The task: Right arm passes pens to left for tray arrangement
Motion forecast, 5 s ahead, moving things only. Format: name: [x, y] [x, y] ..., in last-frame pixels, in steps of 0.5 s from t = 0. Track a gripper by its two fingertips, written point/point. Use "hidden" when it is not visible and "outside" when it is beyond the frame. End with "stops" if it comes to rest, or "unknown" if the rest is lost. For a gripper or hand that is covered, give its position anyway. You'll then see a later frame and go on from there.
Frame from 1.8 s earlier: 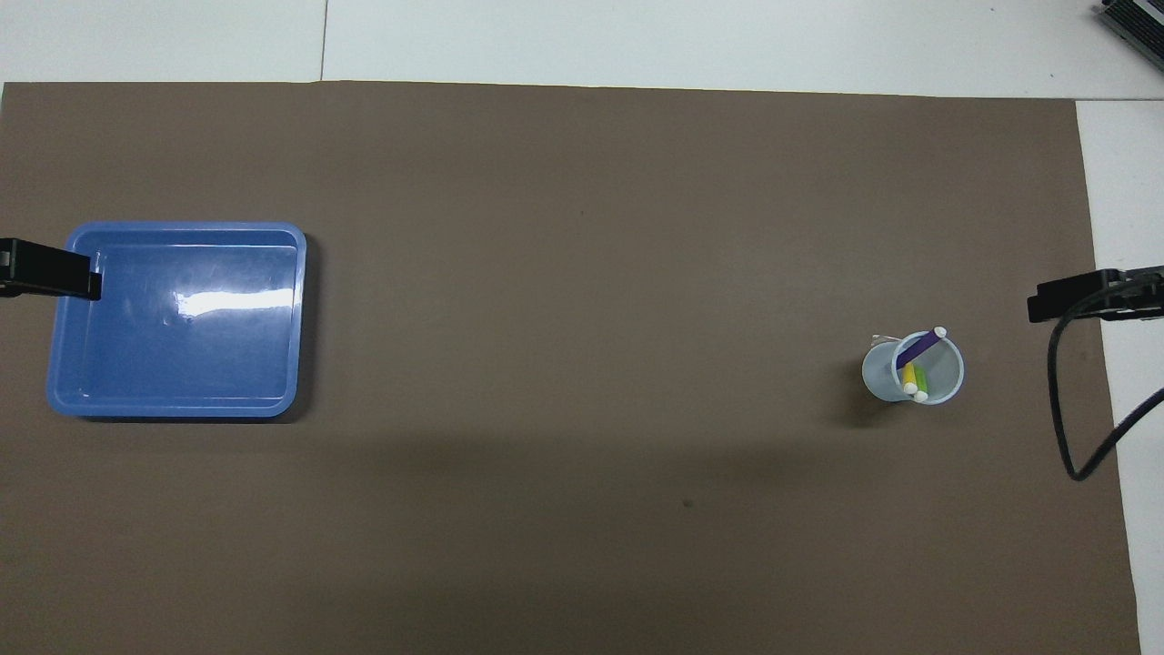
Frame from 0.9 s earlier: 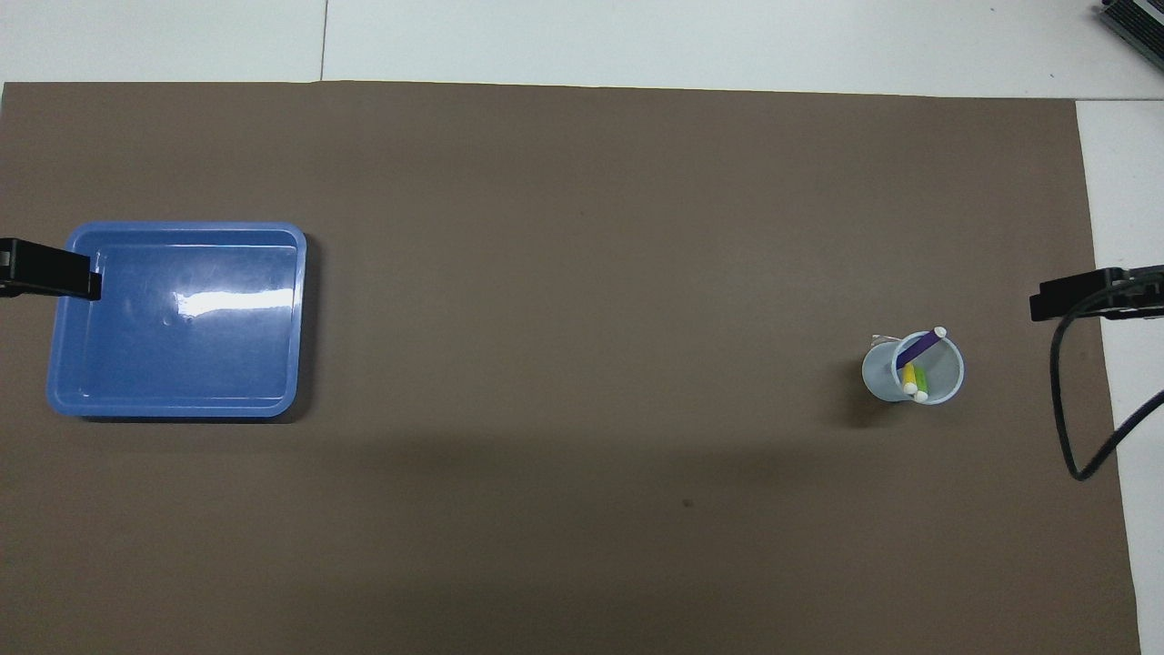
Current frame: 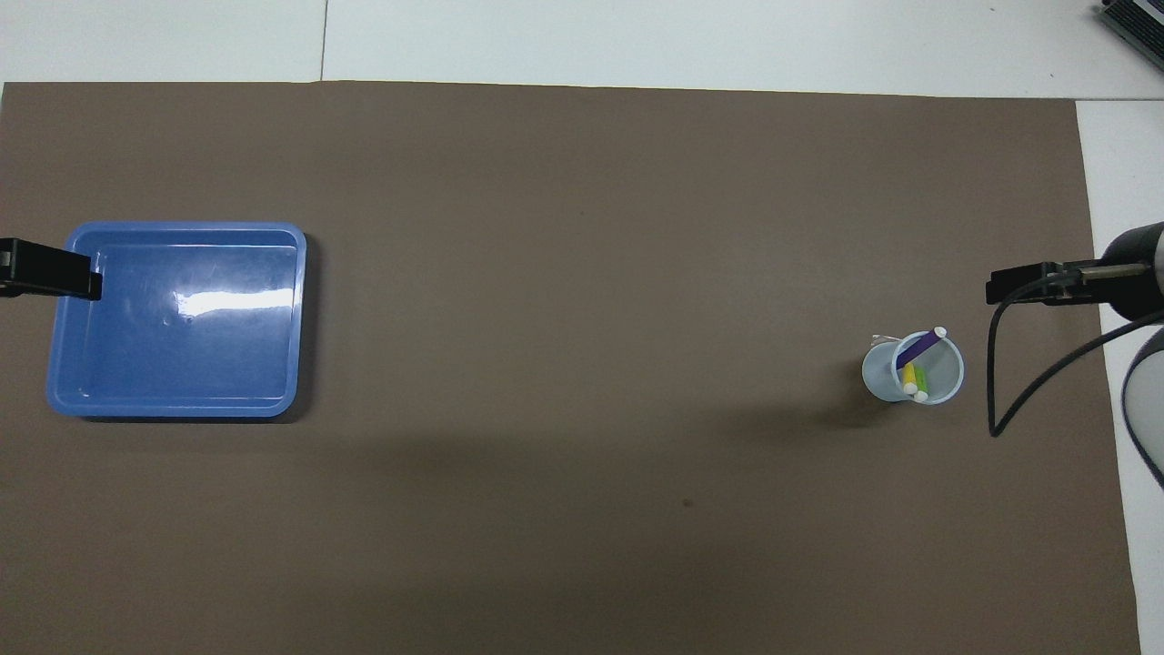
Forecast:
purple pen: [915, 351] [915, 351] [915, 351] [915, 351] [915, 352] [917, 352] [934, 334] [972, 303] [811, 300] [660, 307] [564, 327]
robot's left gripper: [87, 285]/outside [87, 285]/outside [87, 285]/outside [87, 286]/outside [87, 286]/outside [90, 288]/outside [97, 311]/outside [131, 330]/[27, 346] [215, 320]/[142, 395] [267, 292]/[236, 399] [341, 289]/[340, 394]
robot's right gripper: [1087, 291]/[994, 292] [1005, 312]/[942, 304] [968, 322]/[923, 315] [949, 341]/[913, 336] [944, 343]/[908, 337] [934, 341]/[922, 338] [960, 313]/[946, 311] [1024, 269]/[1008, 268] [861, 273]/[846, 267] [689, 291]/[675, 282] [605, 324]/[594, 312]

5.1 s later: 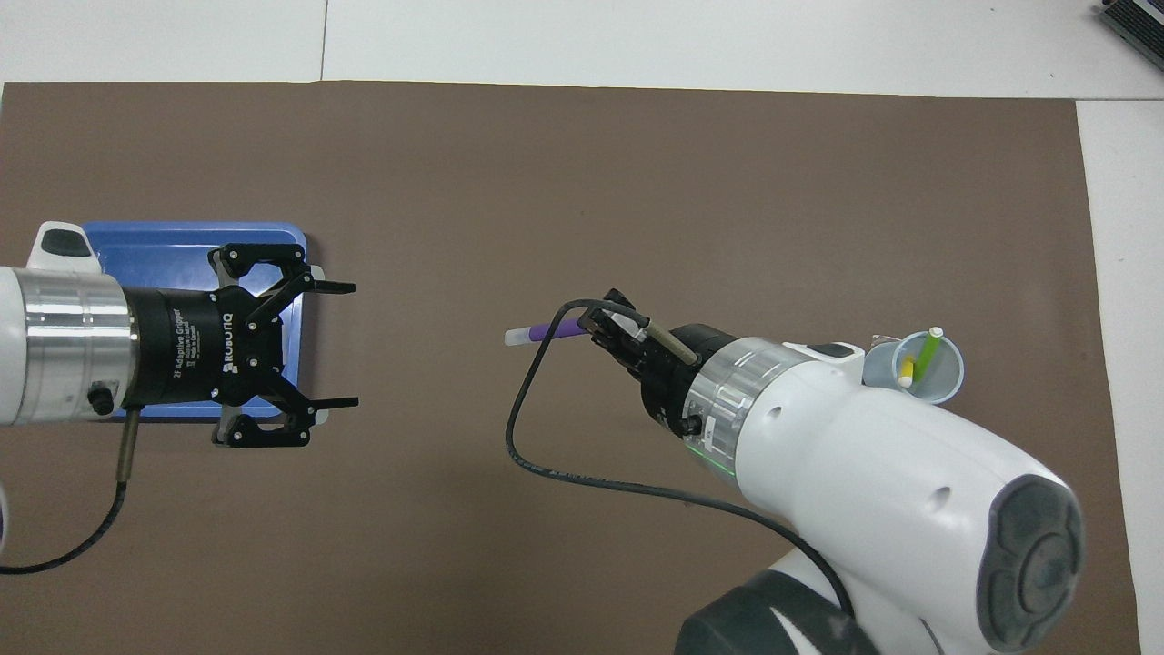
purple pen: [551, 331] [522, 345] [510, 354] [509, 355] [509, 356] [509, 357] [509, 357] [513, 362] [495, 374] [441, 395] [312, 415]
robot's left gripper: [346, 290]/[350, 394] [407, 293]/[426, 391] [453, 293]/[482, 387] [481, 307]/[513, 397] [500, 311]/[533, 392] [518, 325]/[540, 381] [524, 334]/[538, 371] [526, 343]/[533, 361] [528, 350]/[534, 369] [457, 379]/[453, 396] [326, 409]/[314, 419]
robot's right gripper: [596, 331]/[585, 319] [568, 346]/[557, 335] [558, 355]/[546, 344] [558, 354]/[547, 343] [554, 357]/[543, 346] [554, 357]/[543, 346] [554, 357]/[543, 346] [556, 356]/[544, 345] [592, 370]/[540, 315] [721, 349]/[653, 308] [902, 309]/[827, 301]

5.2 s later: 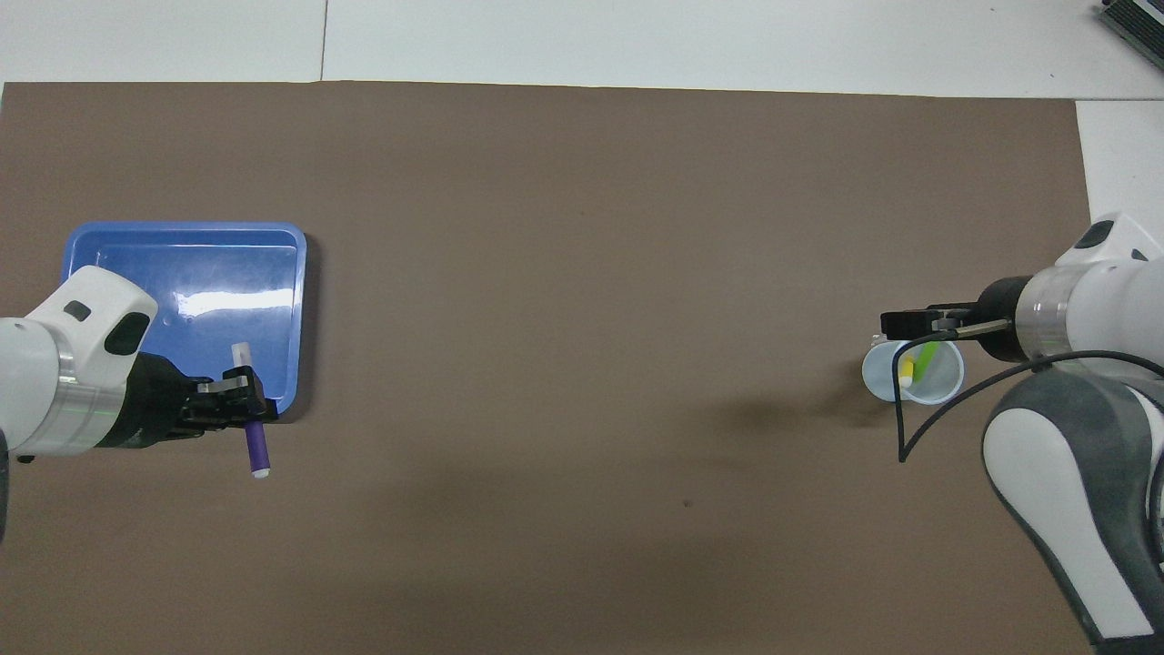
purple pen: [251, 411] [199, 376] [208, 328] [221, 306] [232, 301] [240, 304] stops
green pen: [922, 358] [922, 358] [922, 360] [922, 360] [931, 356] [927, 344] [881, 328] [724, 288] [583, 265] [504, 296] [458, 322]
robot's left gripper: [275, 409]/[261, 415] [211, 379]/[196, 381] [220, 329]/[206, 331] [232, 305]/[219, 306] [246, 304]/[233, 305] [255, 303]/[224, 305] [266, 295]/[204, 305] [242, 278]/[175, 301] [280, 240]/[232, 310] [320, 216]/[308, 310] [419, 218]/[429, 310]
robot's right gripper: [956, 313]/[881, 319] [963, 329]/[914, 340] [960, 330]/[918, 340] [953, 332]/[920, 340] [941, 337]/[928, 339] [997, 301]/[983, 304] [961, 284]/[945, 285] [761, 253]/[747, 246] [627, 250]/[616, 239] [549, 288]/[538, 279] [499, 321]/[487, 312]

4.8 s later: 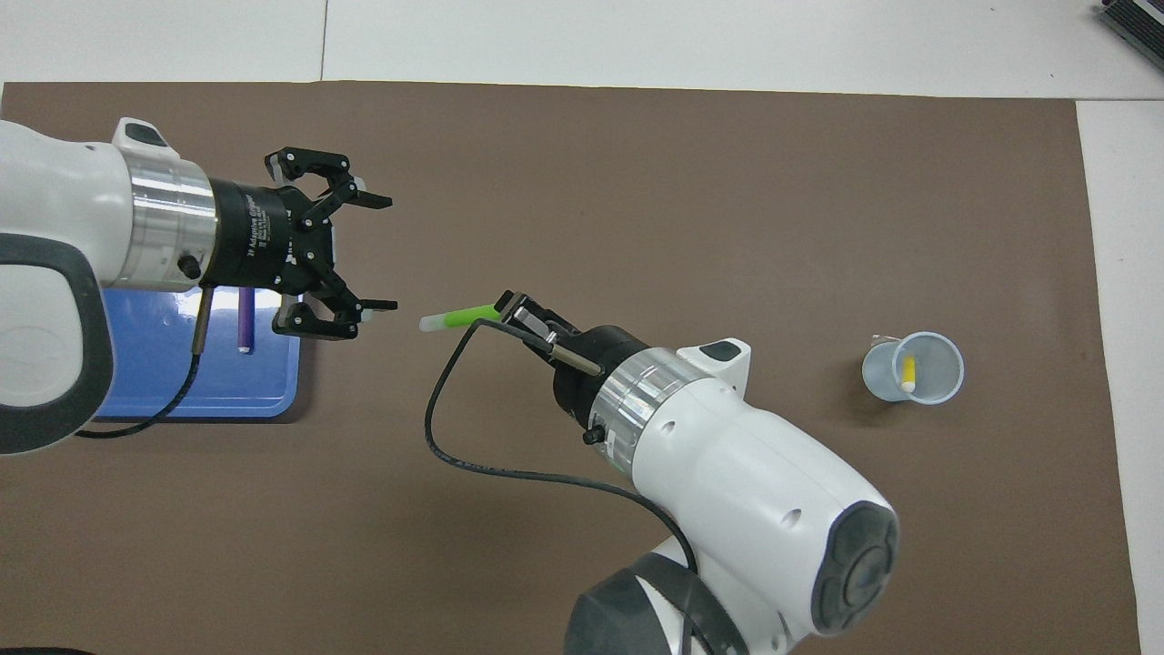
green pen: [466, 317] [450, 327] [457, 319] [469, 309] [473, 306] [473, 306] [475, 308] [481, 309] [464, 331] [377, 373] [254, 381]
robot's left gripper: [382, 205]/[386, 300] [423, 239]/[435, 330] [438, 280]/[451, 368] [455, 293]/[467, 374] [461, 269]/[482, 349] [472, 274]/[490, 344] [483, 298]/[488, 315] [484, 298]/[489, 315] [479, 311]/[479, 329] [383, 358]/[374, 371] [253, 381]/[239, 385]
robot's right gripper: [516, 310]/[505, 302] [497, 322]/[486, 314] [503, 318]/[492, 309] [522, 302]/[512, 293] [522, 302]/[512, 293] [521, 303]/[510, 294] [523, 301]/[512, 293] [540, 303]/[512, 279] [641, 311]/[580, 272] [808, 307]/[743, 298] [893, 341]/[833, 357]

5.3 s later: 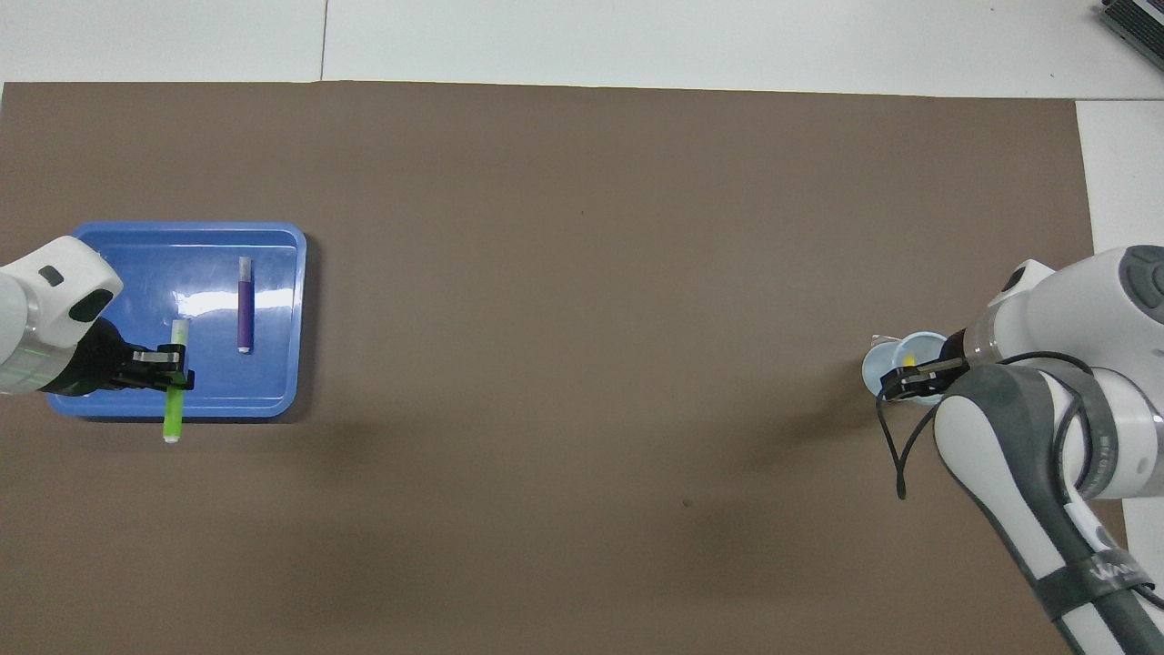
green pen: [176, 382] [164, 344] [172, 323] [182, 311] [190, 317] [191, 317] [191, 317] [191, 317] [191, 317] hidden hidden
yellow pen: [908, 368] [908, 368] [908, 368] [908, 368] [908, 368] [908, 367] [918, 357] [912, 342] [833, 352] [696, 388] [580, 410]
robot's left gripper: [184, 378]/[169, 379] [168, 341]/[154, 342] [184, 315]/[171, 316] [188, 309]/[175, 310] [198, 312]/[173, 314] [202, 308]/[138, 314] [189, 293]/[118, 309] [274, 276]/[209, 327] [298, 270]/[251, 350] [343, 261]/[311, 354] [444, 302]/[415, 391]
robot's right gripper: [939, 386]/[890, 393] [946, 402]/[899, 390] [943, 391]/[906, 369] [929, 395]/[897, 373] [927, 395]/[895, 373] [912, 388]/[901, 380] [924, 383]/[912, 378] [973, 360]/[958, 357] [824, 394]/[808, 397] [695, 440]/[680, 448] [614, 436]/[599, 446]

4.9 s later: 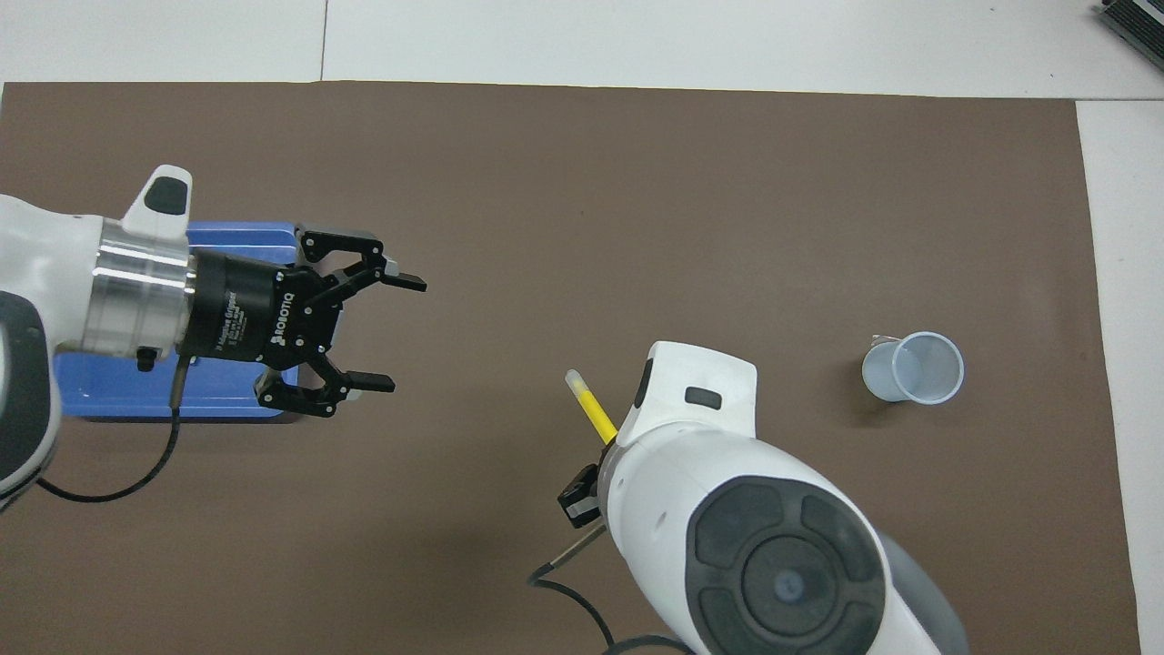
yellow pen: [597, 415] [543, 399] [536, 389] [535, 386] [536, 387] [537, 387] [538, 386] [537, 386] [468, 403] [299, 414] [164, 398]
robot's left gripper: [416, 285]/[386, 376] [497, 334]/[470, 420] [530, 347]/[508, 432] [539, 345]/[522, 422] [542, 360]/[532, 405] [545, 374]/[541, 393] [550, 377]/[546, 394] [550, 377]/[546, 394] [480, 398]/[471, 411] [308, 415]/[295, 421] [163, 409]/[148, 408]
robot's right gripper: [630, 446]/[615, 456] [577, 431]/[563, 442] [569, 415]/[555, 426] [565, 410]/[551, 421] [565, 410]/[551, 421] [567, 408]/[553, 419] [574, 398]/[542, 419] [641, 351]/[552, 397] [807, 300]/[712, 332] [958, 309]/[864, 318] [989, 312]/[899, 316]

